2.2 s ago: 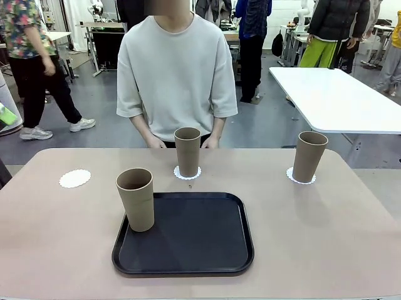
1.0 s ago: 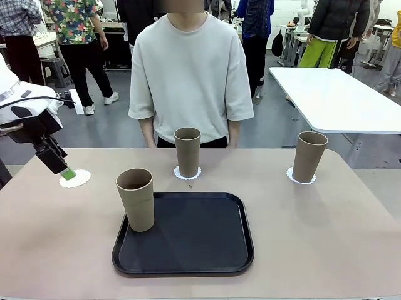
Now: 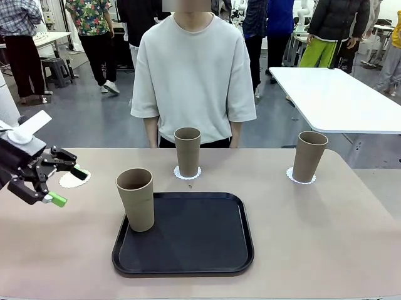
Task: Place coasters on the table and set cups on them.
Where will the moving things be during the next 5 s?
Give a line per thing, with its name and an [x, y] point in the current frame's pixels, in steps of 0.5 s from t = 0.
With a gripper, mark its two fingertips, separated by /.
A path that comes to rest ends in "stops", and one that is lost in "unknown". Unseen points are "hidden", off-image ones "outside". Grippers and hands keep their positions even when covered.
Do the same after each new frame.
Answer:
robot's left gripper: [66, 205]/[87, 180] [89, 202]/[102, 181] [91, 201]/[103, 180] [92, 202]/[104, 181] [102, 203]/[114, 181] [110, 204]/[122, 183] [114, 208]/[126, 186] [116, 212]/[129, 189] [122, 211]/[137, 188] [123, 210]/[140, 187] [124, 213]/[141, 190]

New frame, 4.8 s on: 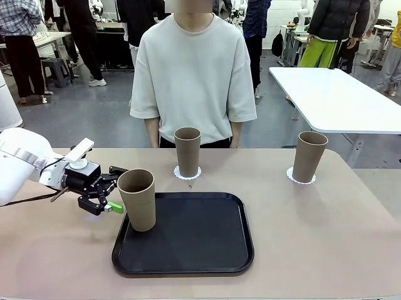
brown cup: [138, 199] [139, 198] [139, 199] [141, 198] [142, 198] [144, 198] [135, 185] [117, 162] [94, 140] [91, 140] [72, 136]
robot's left gripper: [124, 211]/[141, 188] [127, 218]/[143, 196] [129, 220]/[145, 197] [132, 219]/[148, 197] [139, 219]/[154, 197] [145, 217]/[156, 202] [145, 214]/[154, 202] [115, 179]/[128, 162] [96, 159]/[108, 143] [95, 157]/[107, 141] [75, 151]/[83, 135]

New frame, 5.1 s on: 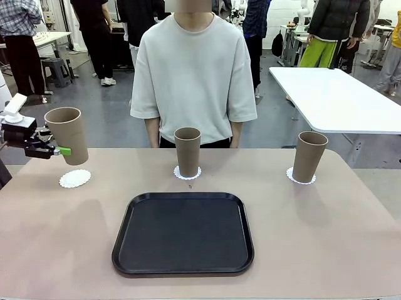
brown cup: [68, 135] [63, 135] [58, 134] [60, 140] [61, 145] [62, 149] [64, 152] [65, 154] [67, 156] stops
robot's left gripper: [72, 152]/[80, 137] [62, 149]/[69, 135] [62, 150]/[70, 136] [65, 156]/[72, 143] [64, 160]/[71, 147] [66, 164]/[74, 152] [67, 167]/[74, 154] [68, 167]/[75, 155] [70, 170]/[77, 158] [68, 172]/[76, 158] [67, 174]/[76, 160]

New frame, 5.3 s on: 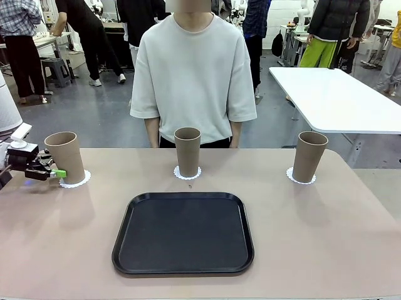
robot's left gripper: [66, 175]/[76, 160] [63, 176]/[73, 161] [55, 175]/[65, 160] [25, 165]/[38, 147] [3, 141]/[13, 118] outside outside/[1, 143] outside/[5, 143] outside/[4, 142] [2, 163]/[4, 150] [8, 174]/outside

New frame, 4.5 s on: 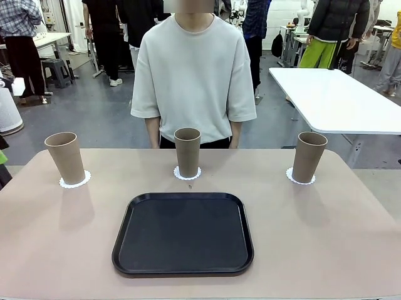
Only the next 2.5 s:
robot's left gripper: [2, 163]/[4, 150] [8, 174]/outside outside outside outside outside

